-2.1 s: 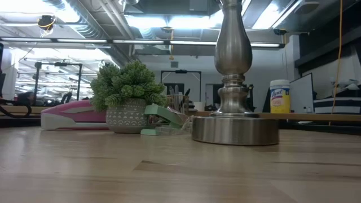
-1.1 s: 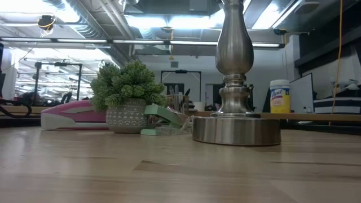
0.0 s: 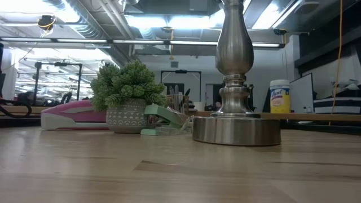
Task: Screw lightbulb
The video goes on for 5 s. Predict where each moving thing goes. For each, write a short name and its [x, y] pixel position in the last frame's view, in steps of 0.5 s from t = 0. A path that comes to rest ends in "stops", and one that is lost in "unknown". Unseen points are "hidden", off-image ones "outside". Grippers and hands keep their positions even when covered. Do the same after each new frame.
brushed metal table lamp: [235, 85] [235, 85] [235, 85] [235, 85] [235, 85] [236, 83] [240, 76] [241, 76] stops

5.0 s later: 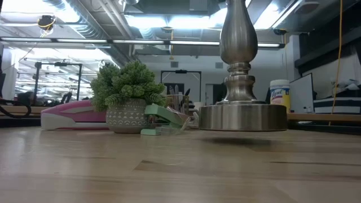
brushed metal table lamp: [240, 73] [237, 73] [238, 72] [197, 68] [181, 65] [174, 63] [218, 68] [226, 70] [220, 73] [213, 76] [207, 76]

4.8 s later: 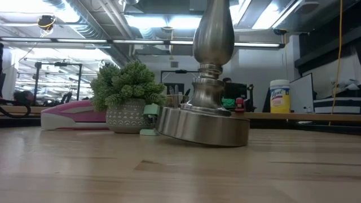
brushed metal table lamp: [209, 78] [204, 72] [216, 76] [227, 78] [241, 79] [251, 81] [253, 81] [249, 79] [235, 76] stops

